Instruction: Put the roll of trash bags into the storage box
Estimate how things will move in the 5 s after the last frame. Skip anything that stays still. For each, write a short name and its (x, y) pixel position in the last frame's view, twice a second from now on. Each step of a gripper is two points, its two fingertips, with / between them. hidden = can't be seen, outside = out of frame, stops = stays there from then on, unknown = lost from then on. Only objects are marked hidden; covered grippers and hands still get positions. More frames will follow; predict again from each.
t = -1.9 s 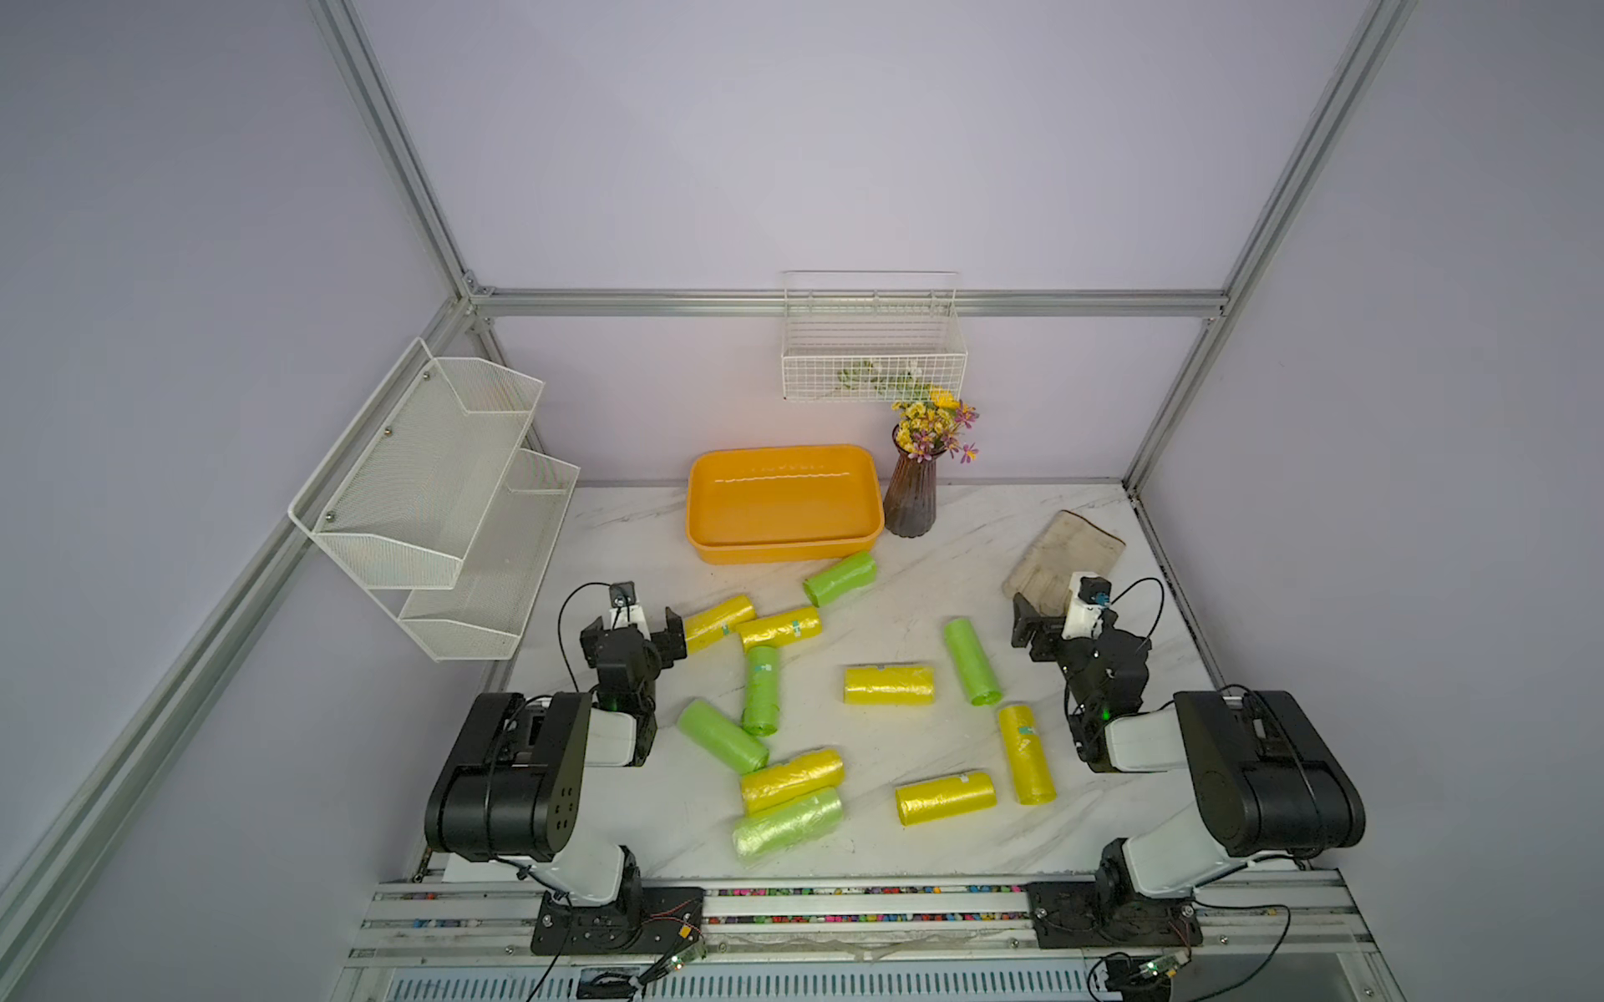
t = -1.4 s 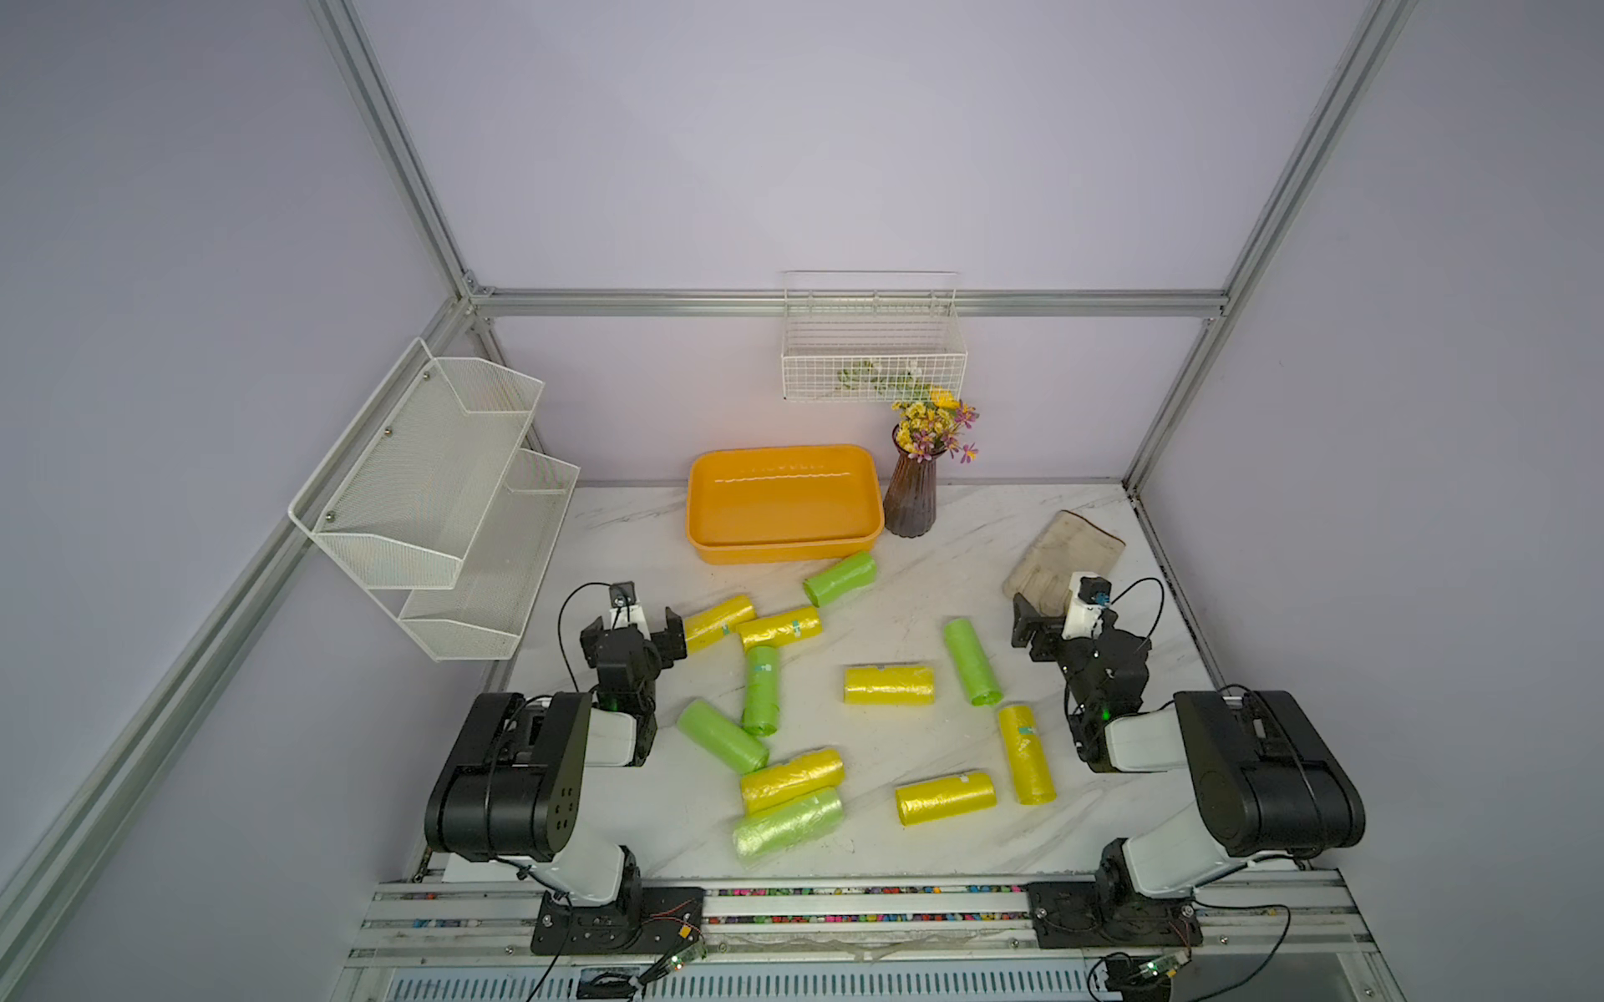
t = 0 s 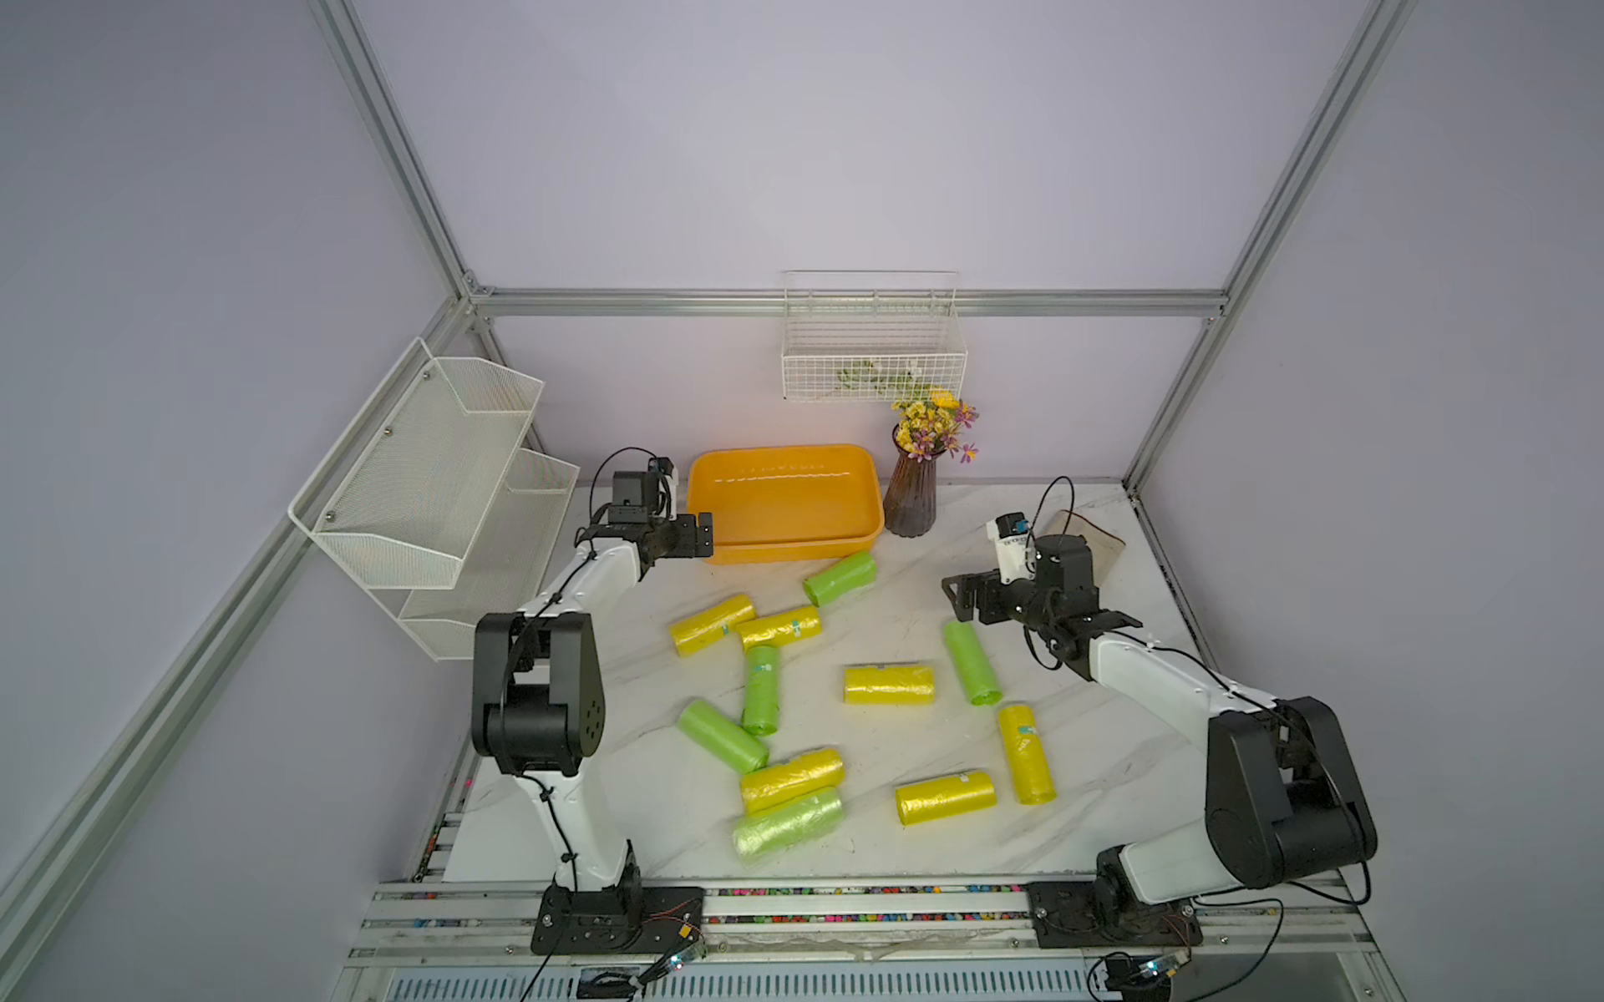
orange storage box: (785, 504) (785, 502) (780, 509) (771, 526) (761, 535) (759, 536) (768, 541) (784, 553) (805, 563) stops
yellow trash bag roll: (890, 684) (890, 684) (890, 684) (890, 684) (890, 684) (890, 686) (885, 684) (868, 672) (853, 632) (832, 600) (799, 560)
green trash bag roll: (840, 579) (840, 579) (840, 579) (840, 579) (840, 579) (840, 579) (849, 594) (861, 622) (871, 638) stops
green trash bag roll: (762, 689) (762, 689) (762, 689) (762, 689) (762, 689) (762, 689) (766, 693) (776, 706) (784, 716) stops
robot's left gripper: (656, 532)/(710, 531) (672, 541)/(720, 539) (667, 562)/(709, 561) (660, 576)/(696, 578) (657, 594)/(685, 597) (650, 592)/(690, 593) (668, 588)/(684, 589) (678, 587)/(693, 590) (703, 590)/(720, 594) (699, 569)/(737, 577) (669, 562)/(719, 568)
robot's right gripper: (944, 584)/(993, 575) (926, 619)/(974, 602) (892, 668)/(931, 631) (871, 687)/(903, 640) (870, 709)/(892, 661) (874, 702)/(891, 664) (869, 692)/(885, 670) (851, 679)/(866, 662) (838, 633)/(855, 620) (829, 601)/(846, 593) (790, 556)/(804, 557)

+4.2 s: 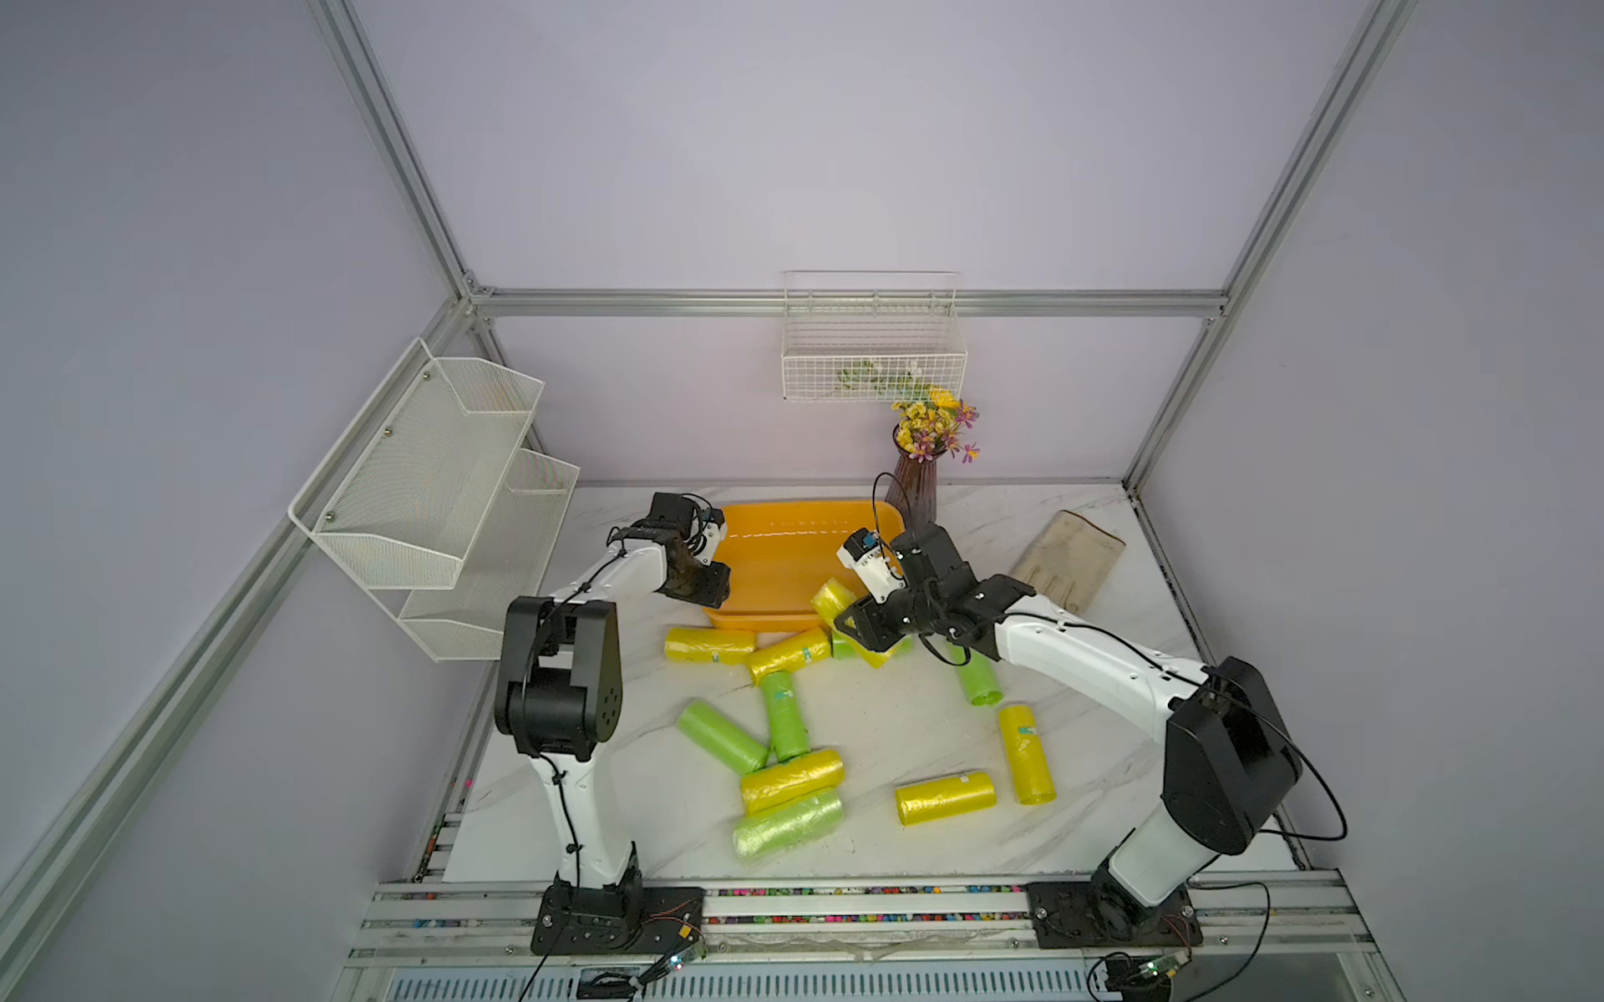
yellow trash bag roll: (852, 624) (819, 584) (786, 544) (759, 544) (742, 554) (745, 564) (736, 567) stops
robot's left gripper: (705, 588)/(730, 594) (687, 553)/(731, 561) (662, 574)/(715, 579) (656, 581)/(712, 583) (652, 581)/(711, 583) (649, 580)/(710, 582) (650, 585)/(713, 587) (649, 585)/(712, 587) (656, 589)/(718, 589) (663, 595)/(723, 593) (695, 599)/(751, 599)
robot's right gripper: (838, 623)/(855, 610) (815, 586)/(831, 581) (776, 538)/(789, 541) (748, 536)/(759, 544) (732, 546)/(743, 556) (733, 559)/(746, 571) (727, 556)/(744, 573) (730, 561)/(749, 580) (730, 530)/(752, 543) (775, 560)/(803, 561) (844, 639)/(880, 631)

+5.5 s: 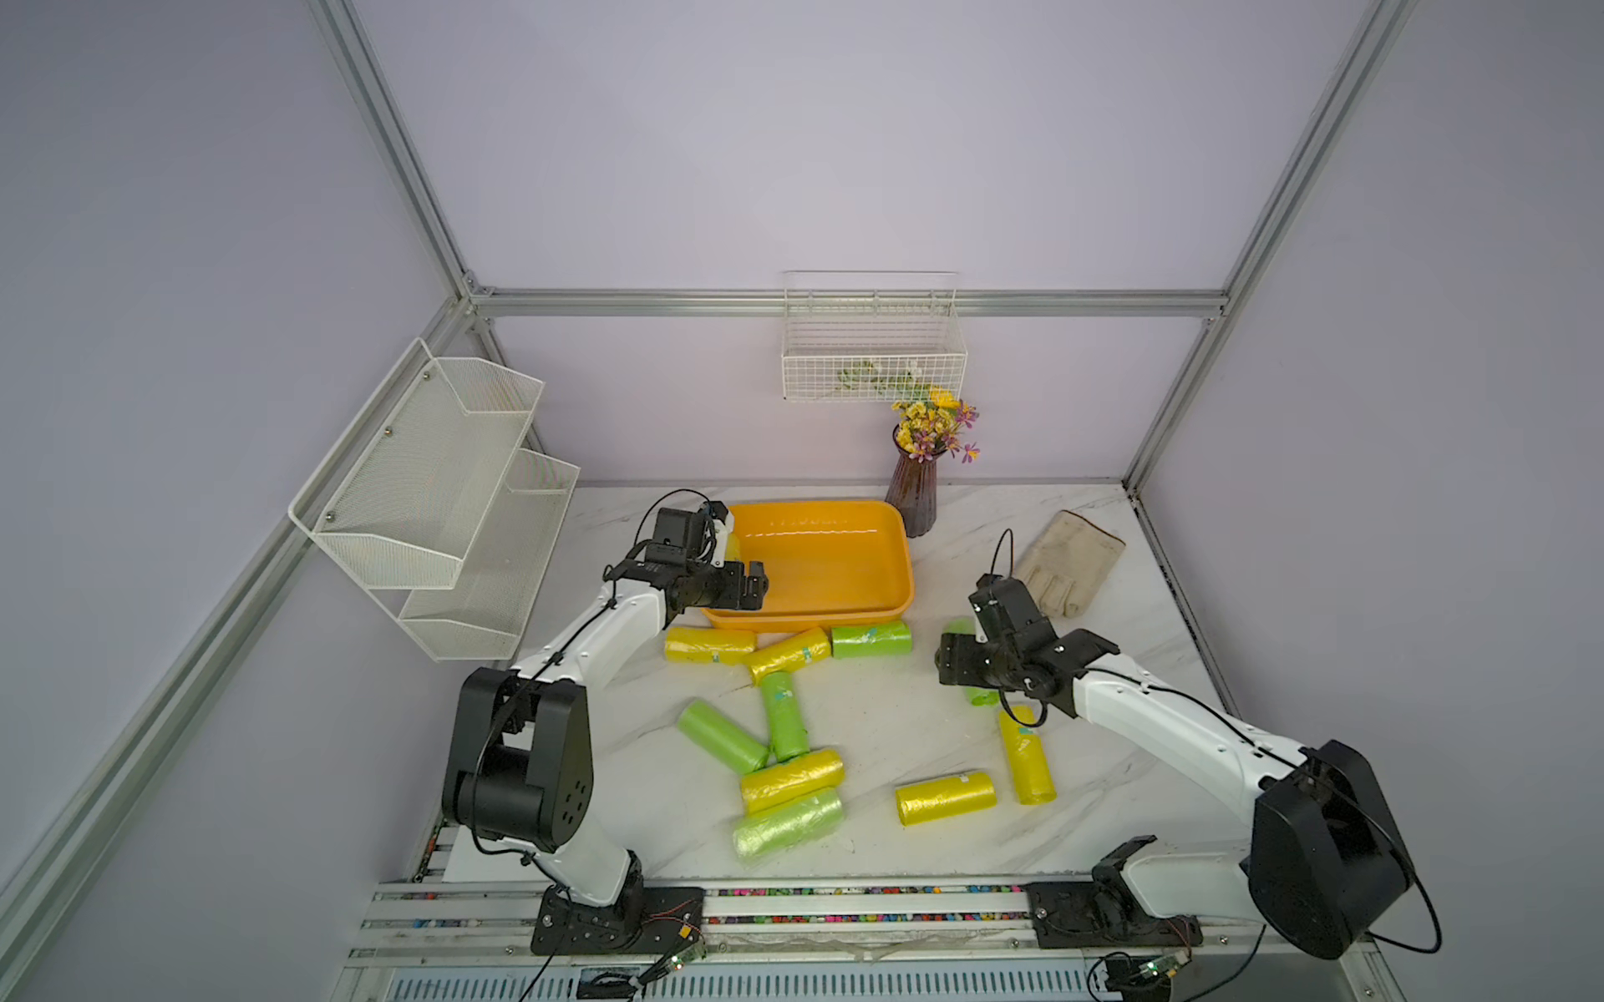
yellow trash bag roll: (1025, 751) (1026, 752) (1027, 754) (1030, 747) (1033, 699) (1030, 673) (1028, 669) (1030, 669) (972, 630) (857, 563) (805, 552)
robot's right gripper: (940, 658)/(985, 663) (990, 692)/(1037, 709) (1000, 715)/(1037, 726) (1009, 710)/(1039, 718) (1022, 664)/(1051, 673) (1006, 635)/(1041, 643) (1009, 656)/(1053, 663) (1013, 667)/(1039, 670) (976, 594)/(998, 599) (838, 545)/(854, 548) (791, 548)/(804, 556)

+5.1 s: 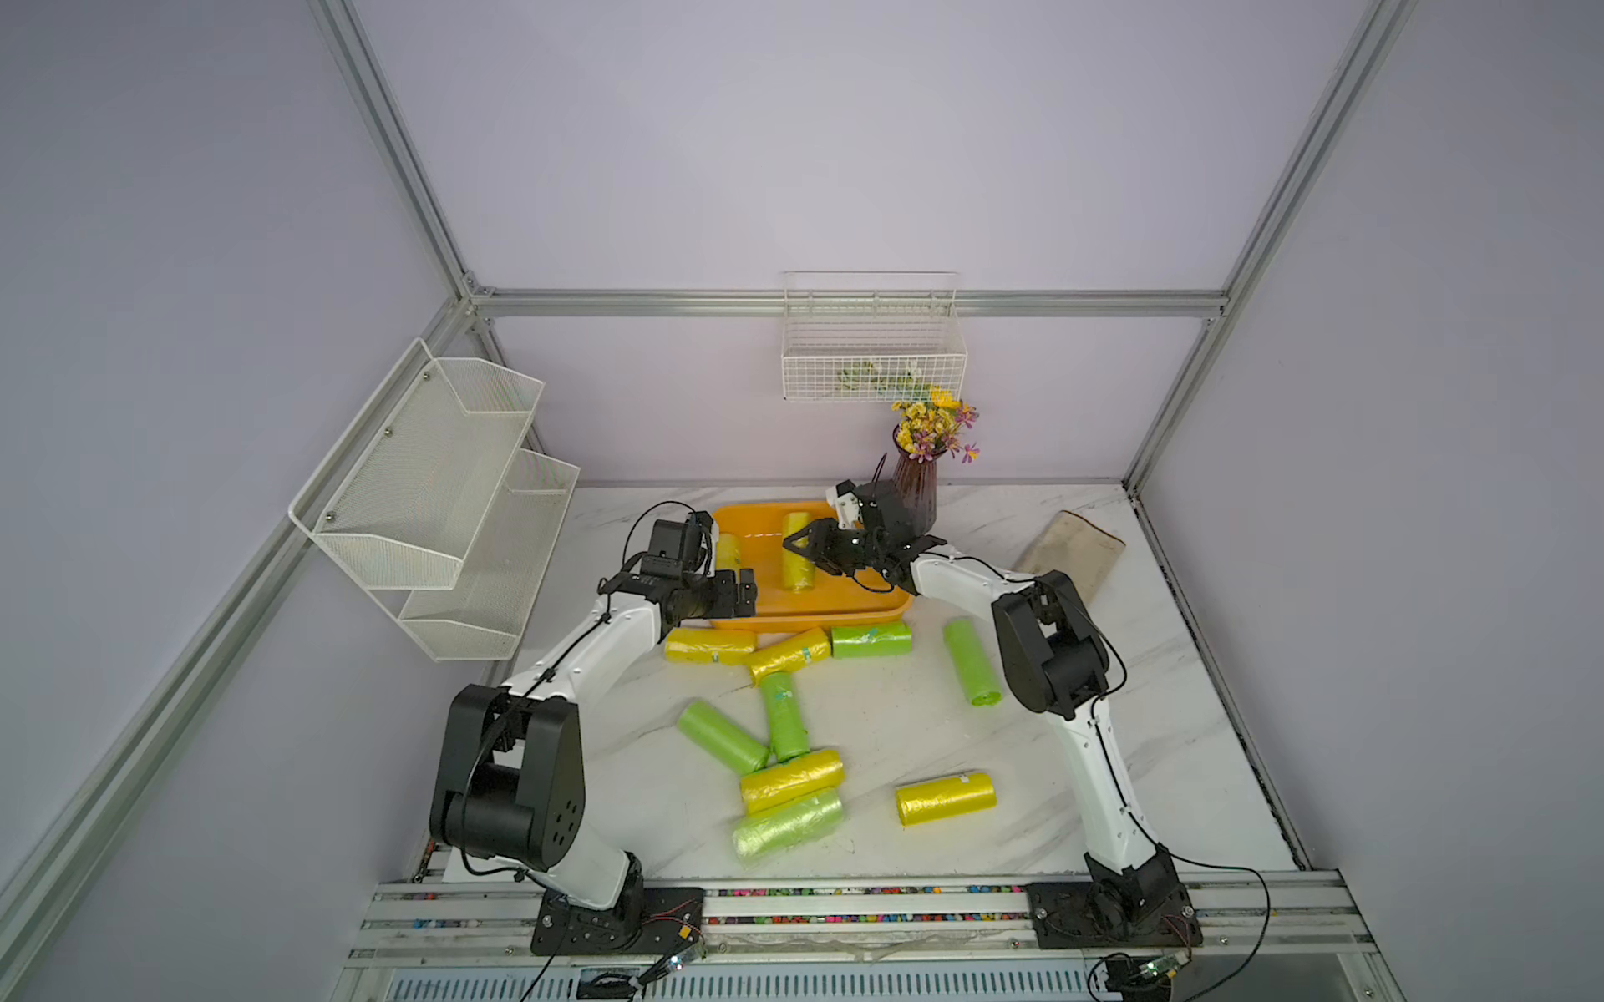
yellow trash bag roll: (797, 551) (776, 554) (764, 561) (754, 567) stops
robot's left gripper: (699, 594)/(755, 592) (697, 593)/(754, 589) (695, 598)/(751, 595) (693, 603)/(751, 598) (692, 600)/(749, 595) (690, 607)/(748, 602) (685, 608)/(743, 601) (667, 619)/(728, 609) (651, 639)/(714, 627) (646, 664)/(706, 644) (649, 672)/(703, 642)
robot's right gripper: (782, 544)/(794, 552) (732, 552)/(743, 561) (735, 557)/(746, 567) (737, 558)/(754, 574) (742, 558)/(763, 576) (753, 562)/(776, 577) (755, 562)/(764, 569) (757, 563)/(768, 571) (791, 536)/(805, 546) (834, 551)/(849, 562) (848, 541)/(864, 552)

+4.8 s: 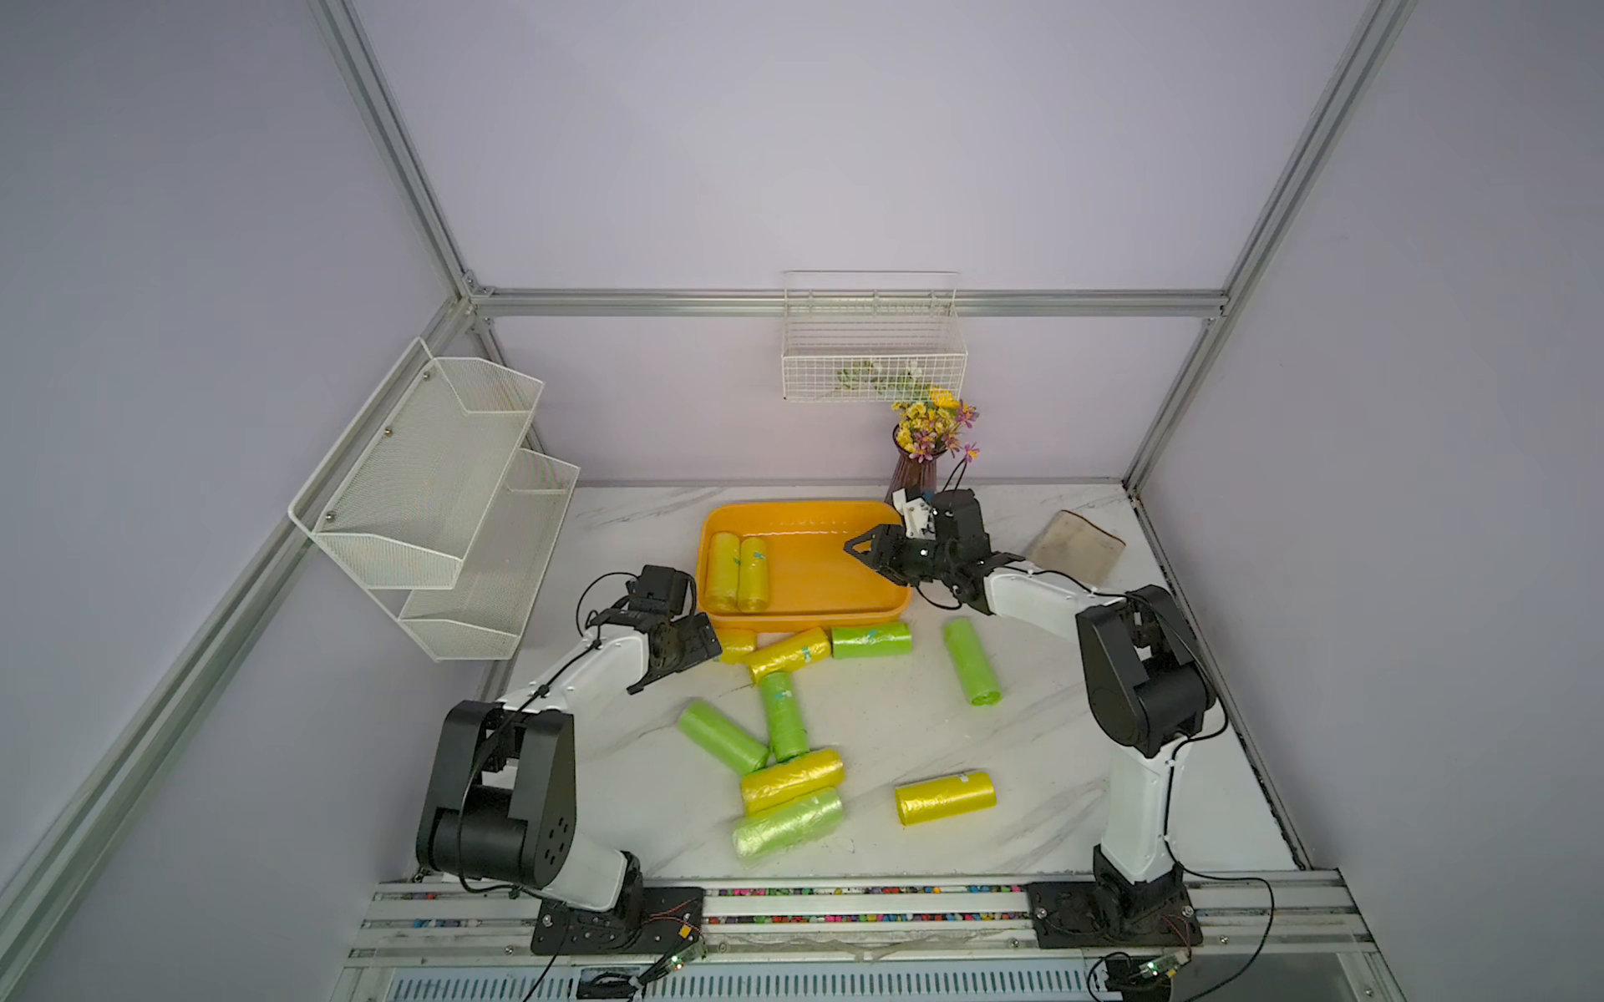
robot's left gripper: (648, 671)/(705, 645) (652, 666)/(703, 634) (660, 661)/(710, 628) (667, 658)/(711, 628) (671, 649)/(703, 627) (632, 649)/(676, 623) (652, 656)/(699, 621) (665, 656)/(700, 628) (639, 621)/(677, 599) (637, 646)/(687, 615) (656, 652)/(699, 617)
robot's right gripper: (844, 547)/(860, 557) (852, 551)/(867, 561) (856, 553)/(872, 564) (859, 563)/(874, 572) (868, 566)/(882, 576) (870, 566)/(884, 575) (869, 567)/(884, 577) (870, 569)/(884, 579) (872, 570)/(885, 579) stops

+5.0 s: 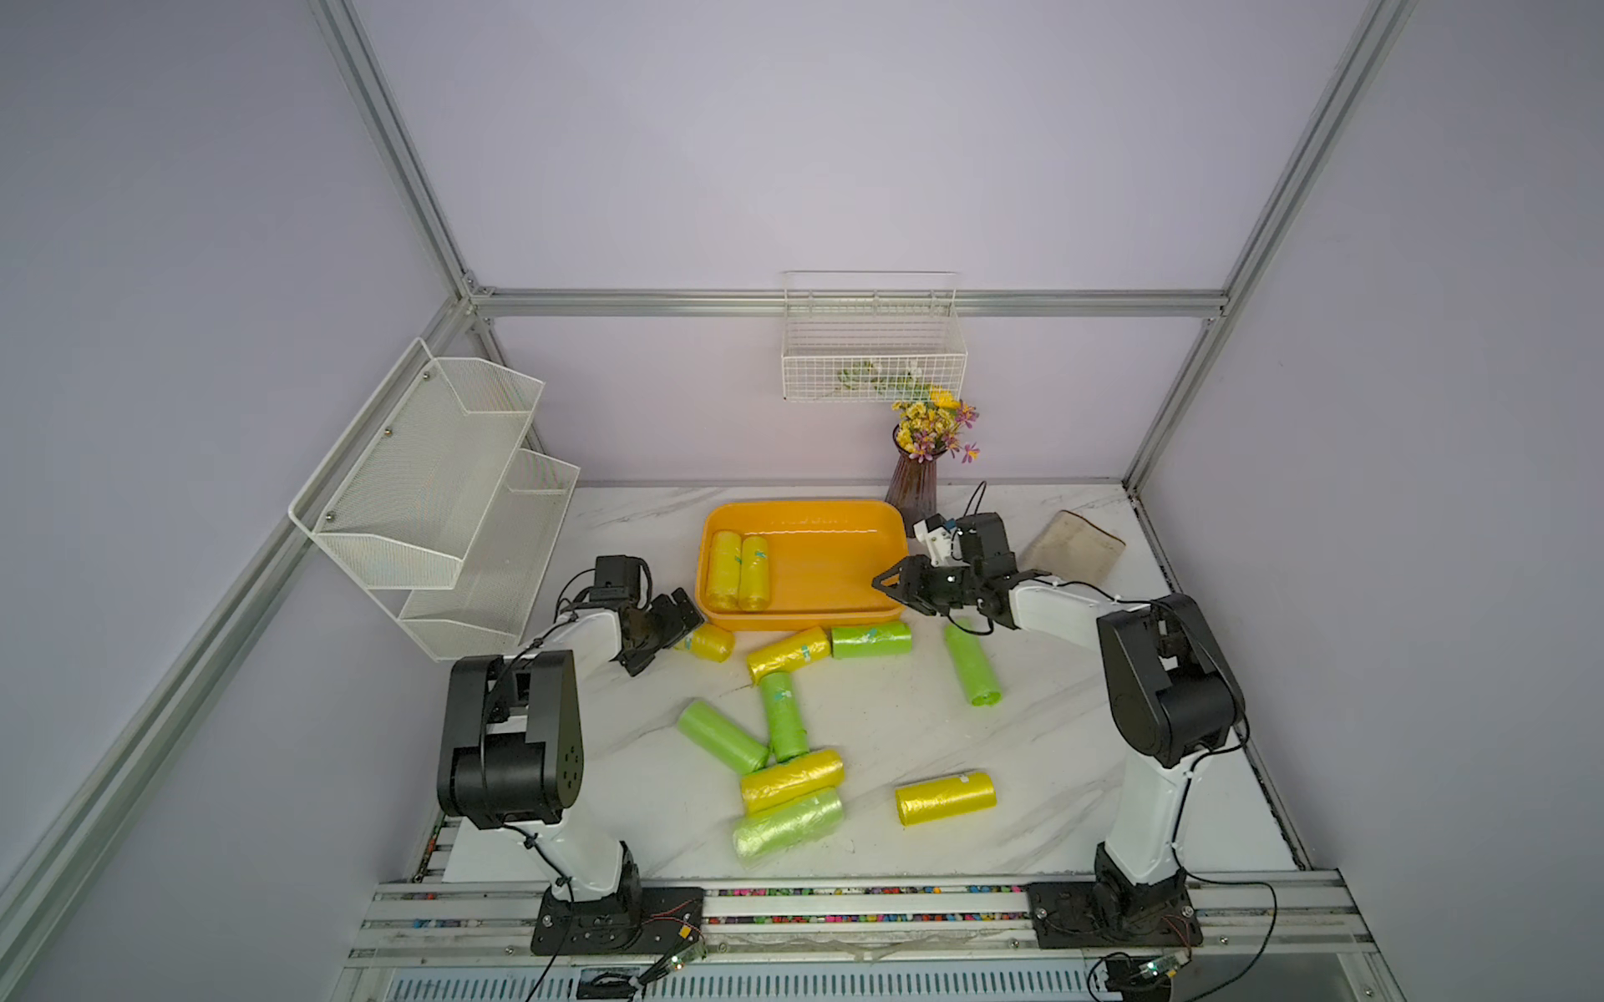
yellow trash bag roll: (692, 636) (689, 639) (669, 631) (672, 634) (675, 617) (685, 576) (702, 534) (775, 537) (789, 554) (783, 565) (779, 571)
robot's left gripper: (656, 652)/(699, 617) (663, 637)/(688, 618) (646, 631)/(684, 609) (656, 644)/(694, 622) (665, 637)/(687, 625) (667, 618)/(687, 610) (697, 540)/(718, 536) (775, 548)/(794, 546) (785, 559)/(804, 558) (776, 574)/(801, 573) (767, 572)/(800, 572)

